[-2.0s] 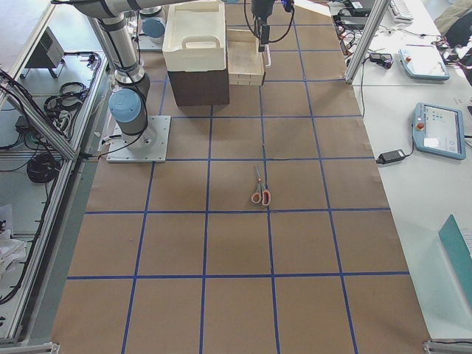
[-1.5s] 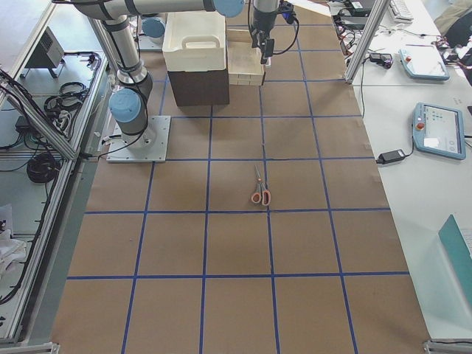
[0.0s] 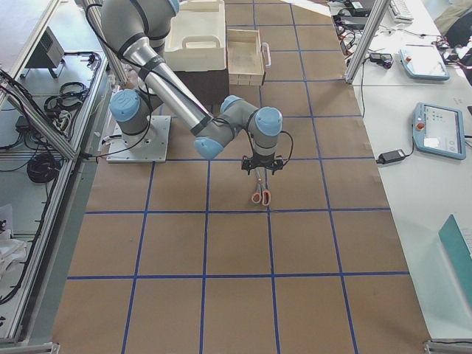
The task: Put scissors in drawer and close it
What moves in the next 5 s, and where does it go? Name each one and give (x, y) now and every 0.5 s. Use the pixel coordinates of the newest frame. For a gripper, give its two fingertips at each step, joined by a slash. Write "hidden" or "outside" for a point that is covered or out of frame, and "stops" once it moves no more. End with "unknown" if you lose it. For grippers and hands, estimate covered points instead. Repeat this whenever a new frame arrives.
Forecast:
orange-handled scissors: (260, 190) (260, 190) (260, 190) (260, 190) (261, 190) (264, 190) (275, 178) (289, 162) (287, 123) (278, 91) (263, 62)
robot's right gripper: (250, 173)/(272, 173) (249, 181)/(270, 178) (251, 185)/(271, 182) (253, 187)/(268, 185) (257, 188)/(265, 186) (260, 188)/(267, 187) (271, 186)/(279, 184) (286, 156)/(295, 154) (282, 112)/(290, 111) (268, 73)/(276, 72) (254, 50)/(261, 49)

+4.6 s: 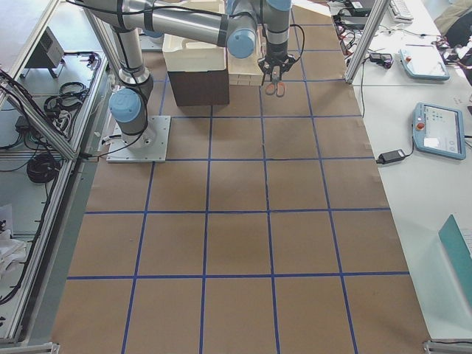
orange-handled scissors: (275, 83) (258, 54) (252, 48) (249, 51) (247, 54) (245, 58) stops
robot's right gripper: (263, 64)/(271, 63) (252, 48)/(259, 47) (248, 47)/(255, 47) (244, 50)/(251, 49) (243, 54)/(249, 54) (242, 57)/(248, 57) (242, 58)/(248, 58) (242, 59)/(248, 59) (242, 59)/(248, 59) (237, 55)/(254, 55) (239, 44)/(257, 45)

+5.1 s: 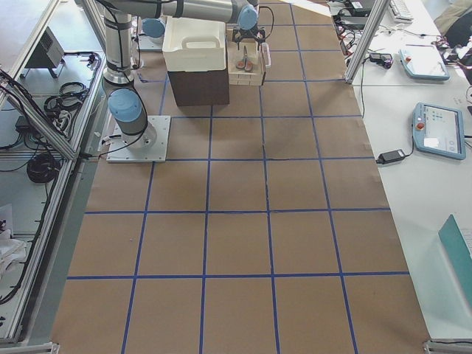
robot's left gripper: outside outside outside outside outside (275, 7)/(277, 17) (279, 28)/(281, 38) (276, 42)/(278, 52) (268, 47)/(270, 58) (263, 45)/(265, 57) (259, 44)/(262, 55)
robot's right gripper: (239, 43)/(257, 44) (246, 41)/(265, 45) (251, 37)/(268, 45) (256, 41)/(266, 54) (258, 37)/(264, 51) (259, 39)/(263, 52) (258, 40)/(262, 53) stops

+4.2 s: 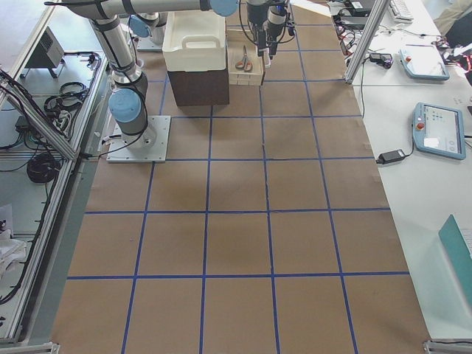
orange-handled scissors: (244, 60) (241, 60) (238, 60) (236, 60) (235, 60) (234, 60) hidden hidden hidden hidden hidden
wooden drawer with white handle: (246, 58) (242, 58) (238, 58) (236, 58) (235, 58) (232, 58) (227, 58) (222, 58) (219, 58) (215, 58) (214, 58)
robot's left gripper: (266, 47)/(268, 58) (261, 45)/(264, 56) (258, 43)/(260, 54) (258, 43)/(261, 55) (257, 44)/(260, 56) (253, 44)/(256, 56) (247, 44)/(250, 56) (241, 44)/(243, 58) (237, 44)/(239, 58) (234, 43)/(236, 57) (233, 43)/(234, 57)

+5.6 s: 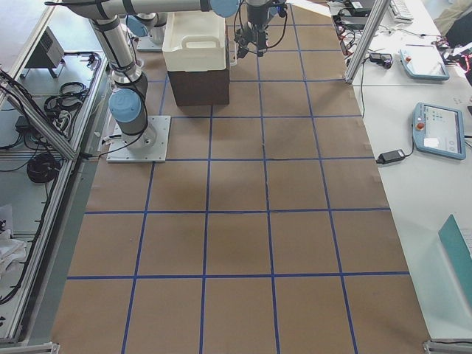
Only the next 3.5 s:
robot's left gripper: (232, 43)/(234, 57) (235, 43)/(237, 57) (260, 29)/(264, 40) outside/(275, 7) outside outside outside outside

